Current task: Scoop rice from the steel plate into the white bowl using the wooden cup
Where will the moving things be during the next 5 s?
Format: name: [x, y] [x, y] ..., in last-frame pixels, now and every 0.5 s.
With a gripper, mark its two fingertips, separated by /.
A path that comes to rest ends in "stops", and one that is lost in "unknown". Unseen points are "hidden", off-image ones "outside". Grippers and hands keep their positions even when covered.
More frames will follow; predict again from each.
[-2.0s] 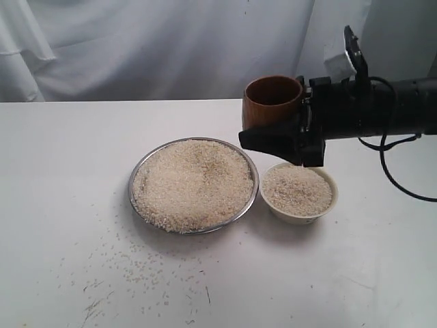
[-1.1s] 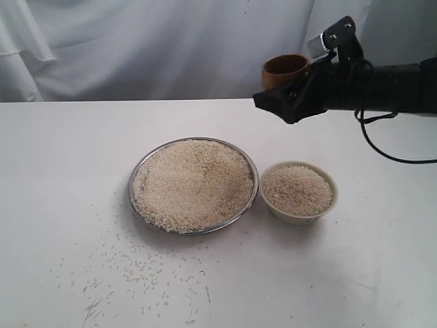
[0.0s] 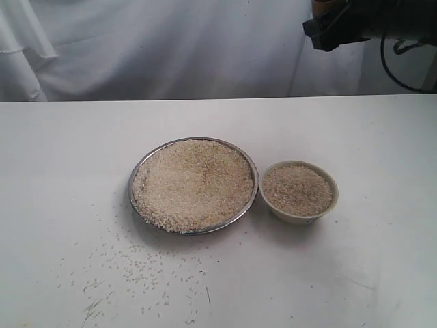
brown wooden cup: [332, 8] hidden [329, 85] [317, 94] [305, 111] [299, 129] [298, 130] [297, 130] [296, 131] [294, 136] [291, 137]
robot's right gripper: [310, 26]/[346, 6] outside [310, 53]/[344, 35] [289, 102]/[307, 84] [282, 126]/[295, 106] [277, 144]/[288, 126] [277, 142]/[290, 124] [277, 143]/[290, 124] [275, 140]/[287, 121] [273, 148]/[285, 123] [278, 143]/[290, 118]

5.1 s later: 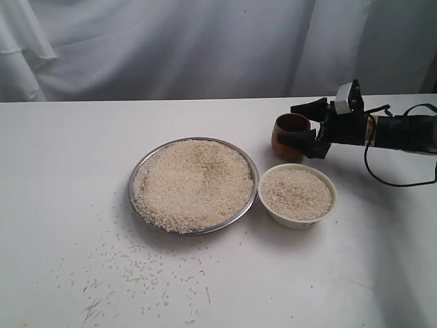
robot's right gripper: [278, 137]/[291, 112] [285, 101]/[295, 70] outside outside outside outside outside outside outside outside outside

